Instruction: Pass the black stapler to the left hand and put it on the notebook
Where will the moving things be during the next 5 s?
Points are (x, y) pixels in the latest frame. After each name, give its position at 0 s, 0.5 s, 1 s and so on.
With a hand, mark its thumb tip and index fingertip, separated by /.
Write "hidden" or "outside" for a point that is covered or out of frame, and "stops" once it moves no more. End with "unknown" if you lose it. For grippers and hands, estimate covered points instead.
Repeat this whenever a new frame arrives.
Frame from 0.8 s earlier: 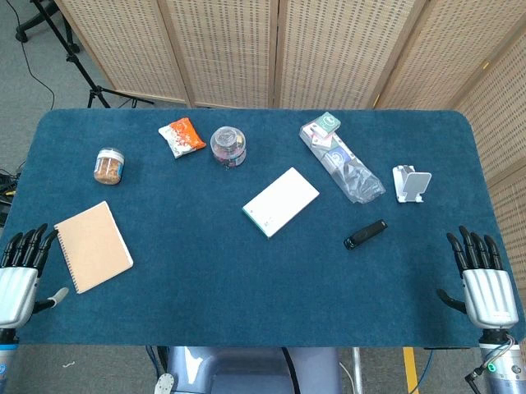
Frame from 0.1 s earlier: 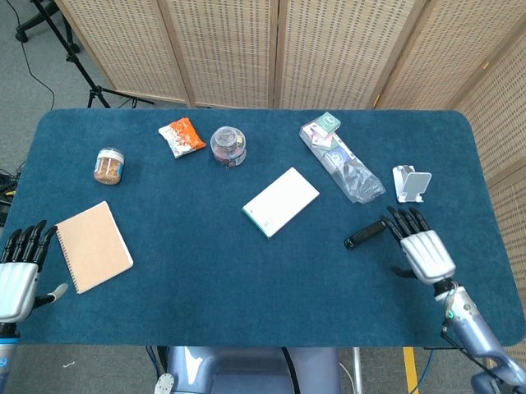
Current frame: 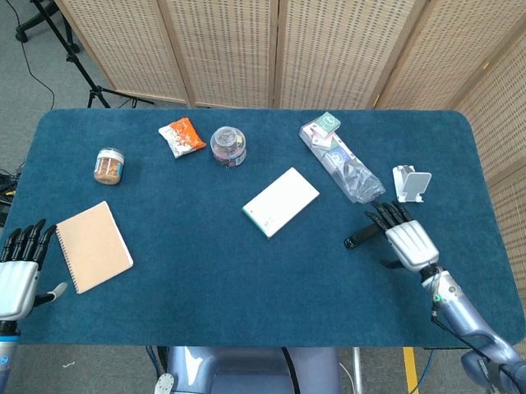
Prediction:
black stapler: (366, 234) (366, 234) (353, 226) (299, 239) (246, 257) (235, 263) stops
left robot hand: (66, 284)/(55, 226) (62, 278)/(49, 220) (64, 278)/(53, 220) (69, 283)/(61, 224) (68, 284)/(59, 224) (67, 284)/(58, 223) (88, 279)/(85, 219) (138, 272)/(151, 214) (189, 279)/(207, 224) (224, 286)/(241, 232) (228, 279)/(241, 228)
right robot hand: (381, 262)/(366, 212) (349, 241)/(347, 216) (341, 236)/(338, 221) (288, 249)/(282, 236) (231, 268)/(223, 255) (219, 275)/(205, 248) (270, 276)/(250, 234) (387, 276)/(371, 223) (435, 289)/(440, 233) (437, 292)/(446, 235) (438, 292)/(447, 235)

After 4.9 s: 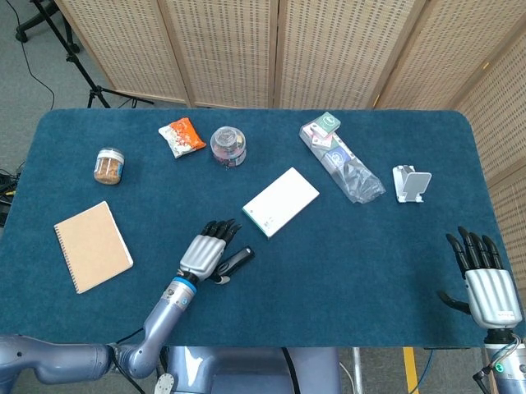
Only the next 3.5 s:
black stapler: (234, 265) (234, 264) (233, 259) (220, 247) (155, 247) (88, 250) (93, 256) (88, 259)
left robot hand: (228, 279)/(241, 226) (228, 278)/(239, 242) (228, 267)/(233, 249) (213, 255)/(219, 239) (148, 257)/(153, 240) (80, 261)/(85, 243) (88, 265)/(92, 247) (80, 271)/(85, 218)
right robot hand: (438, 292)/(447, 235) (437, 293)/(446, 235) (437, 293)/(445, 236) (435, 294)/(442, 237) (432, 296)/(439, 238) (429, 297)/(435, 240) stops

